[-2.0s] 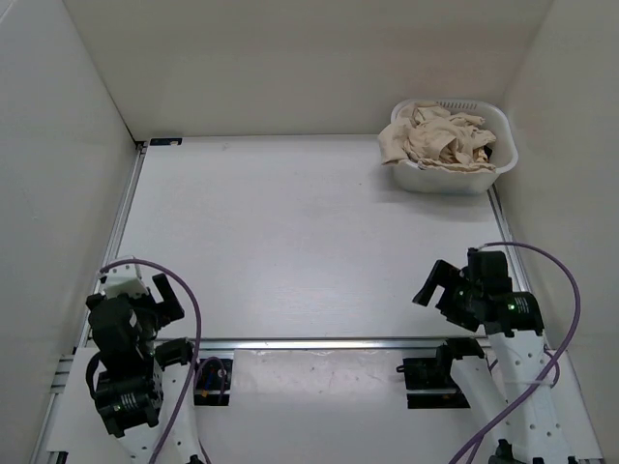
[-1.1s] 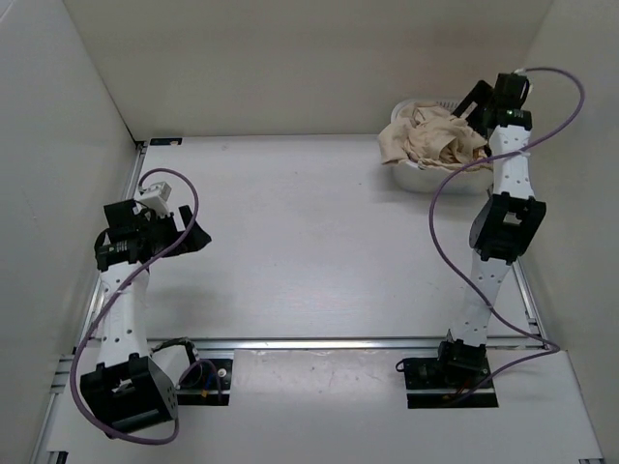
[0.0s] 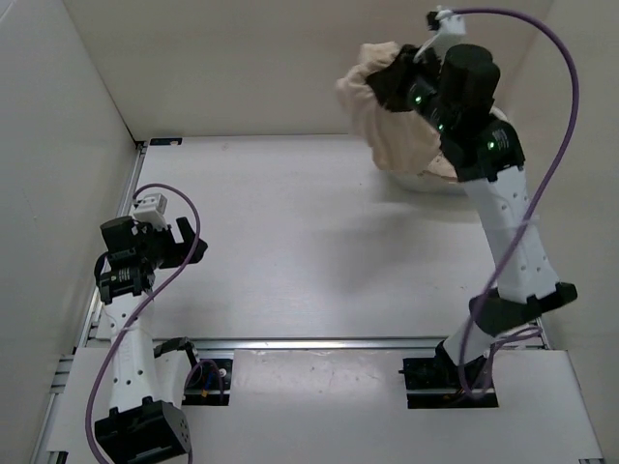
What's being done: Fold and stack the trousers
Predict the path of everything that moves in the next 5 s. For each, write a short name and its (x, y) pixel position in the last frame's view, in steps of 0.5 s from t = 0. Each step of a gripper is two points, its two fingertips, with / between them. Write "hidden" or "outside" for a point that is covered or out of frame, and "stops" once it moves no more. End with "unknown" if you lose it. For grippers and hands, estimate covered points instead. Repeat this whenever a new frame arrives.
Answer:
beige drawstring trousers: (397, 116) (331, 242) (329, 266) (330, 268) (329, 264) (310, 242) (311, 243) (291, 246) (291, 246) (289, 244) (290, 238)
robot's left gripper: (177, 247)/(205, 243) (173, 229)/(203, 228) (232, 245)/(258, 248) (298, 265)/(319, 277) (270, 260)/(271, 260) (210, 224)/(211, 224) (208, 206)/(221, 207) (182, 215)/(210, 212) (199, 261)/(225, 258) (187, 243)/(187, 243) (122, 182)/(122, 182)
robot's right gripper: (373, 77)/(376, 77) (327, 175)/(357, 172) (370, 251)/(402, 252) (357, 306)/(381, 311) (399, 287)/(399, 287) (448, 207)/(448, 207) (402, 172)/(423, 172) (400, 214)/(425, 222) (373, 254)/(393, 270) (384, 269)/(384, 269) (450, 289)/(450, 289)

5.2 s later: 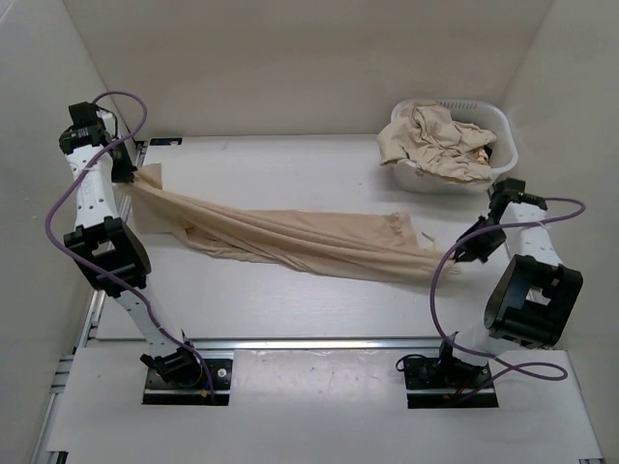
beige drawstring trousers: (290, 236) (294, 238) (292, 275) (292, 275) (295, 274) (306, 267) (311, 268) (306, 267) stops
robot's left gripper: (130, 180)/(130, 180) (111, 224)/(113, 223) (92, 300)/(118, 282) (115, 313)/(137, 295) (143, 308)/(143, 308) (137, 321)/(165, 299) (139, 306)/(156, 293) (117, 257)/(117, 257) (133, 201)/(159, 189) (161, 262)/(186, 247) (175, 257)/(184, 254)
robot's right gripper: (455, 261)/(455, 261) (456, 270)/(456, 270) (444, 283)/(462, 307) (428, 315)/(445, 338) (437, 322)/(437, 322) (481, 282)/(481, 282) (484, 282)/(484, 282) (484, 284)/(484, 284) (478, 283)/(478, 283) (471, 291)/(471, 291) (464, 297)/(464, 297)

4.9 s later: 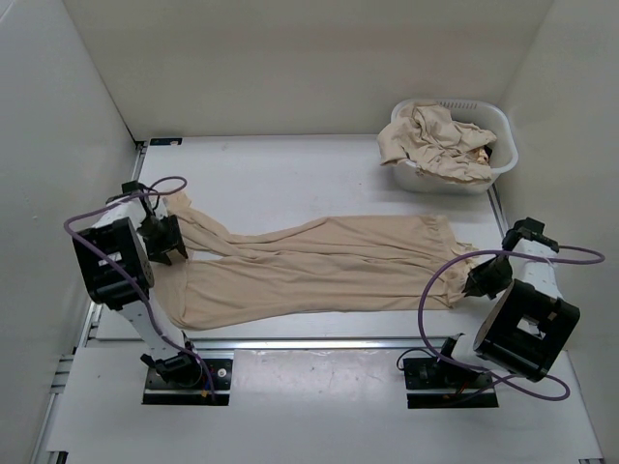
beige drawstring trousers: (302, 268) (305, 266) (321, 263) (321, 264) (321, 264) (321, 264) (321, 258) (318, 235) (311, 269) (311, 274) (311, 277)
robot's left gripper: (171, 262)/(186, 256) (170, 252)/(170, 252) (116, 284)/(117, 284) (101, 340)/(116, 321) (123, 321)/(139, 303) (129, 313)/(129, 313) (121, 284)/(121, 284) (93, 234)/(93, 234) (101, 299)/(101, 299) (99, 319)/(99, 319) (88, 330)/(109, 311)
robot's right gripper: (466, 294)/(466, 294) (466, 296)/(466, 296) (470, 291)/(470, 291) (464, 296)/(464, 296) (466, 297)/(466, 297) (466, 298)/(466, 298) (475, 280)/(475, 280) (505, 263)/(505, 263) (478, 305)/(478, 305) (487, 324)/(487, 324) (497, 320)/(505, 336)

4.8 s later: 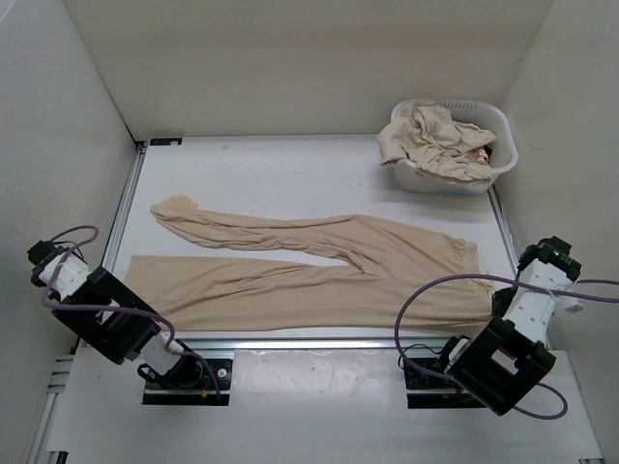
robot's left gripper: (95, 324)/(98, 321) (110, 298)/(132, 283) (125, 301)/(143, 290) (110, 300)/(125, 290) (118, 261)/(137, 249) (154, 206)/(177, 198) (170, 215)/(171, 215) (156, 212)/(156, 212) (145, 257)/(160, 251) (141, 275)/(157, 268) (148, 262)/(148, 262)
robot's right gripper: (497, 325)/(497, 325) (483, 315)/(493, 334) (456, 319)/(467, 335) (458, 326)/(469, 342) (470, 287)/(484, 302) (469, 244)/(480, 258) (462, 251)/(462, 251) (480, 243)/(480, 243) (481, 255)/(481, 255) (485, 261)/(485, 261) (487, 264)/(487, 264)

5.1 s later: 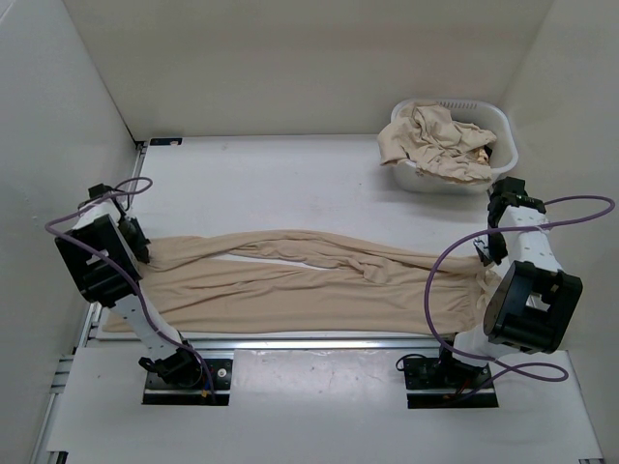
beige drawstring trousers: (306, 287) (302, 287) (297, 284) (306, 257) (292, 277) (294, 282) (296, 284) (300, 285) (300, 285) (299, 284) (296, 280)
robot's left gripper: (147, 261)/(147, 261) (111, 214)/(111, 214) (103, 274)/(103, 274) (95, 183)/(95, 183) (117, 282)/(117, 282) (95, 285)/(95, 285) (112, 311)/(115, 308) (113, 310)/(127, 299) (146, 315)/(162, 307) (147, 307)/(162, 301) (156, 290)/(173, 287)
robot's right gripper: (487, 264)/(487, 264) (501, 240)/(501, 240) (495, 280)/(495, 280) (513, 220)/(513, 220) (491, 298)/(491, 298) (504, 289)/(504, 289) (509, 282)/(517, 294) (491, 280)/(506, 298) (474, 280)/(491, 292) (481, 284)/(481, 284) (485, 261)/(485, 261)

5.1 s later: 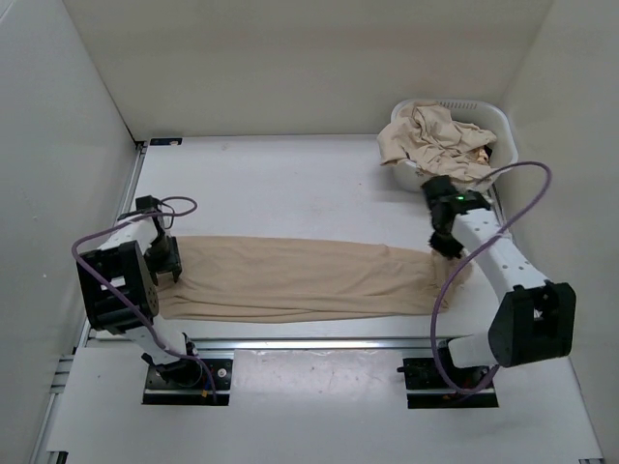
beige drawstring trousers: (295, 279) (271, 279) (265, 279) stops
robot's left gripper: (158, 283)/(175, 280) (172, 281)/(189, 280) (170, 282)/(188, 281) (178, 220)/(189, 220) (262, 217)/(279, 227) (329, 254)/(341, 266) (318, 272)/(318, 272) (282, 291)/(285, 295) (290, 256)/(302, 265) (299, 257)/(312, 266) (298, 249)/(312, 260)
robot's right gripper: (450, 256)/(450, 256) (331, 246)/(331, 246) (276, 259)/(294, 255) (354, 243)/(374, 245) (389, 252)/(408, 263) (379, 258)/(395, 269) (379, 264)/(388, 271) (379, 265)/(388, 272) (386, 270)/(398, 278) (387, 276)/(400, 284) (388, 282)/(402, 291)

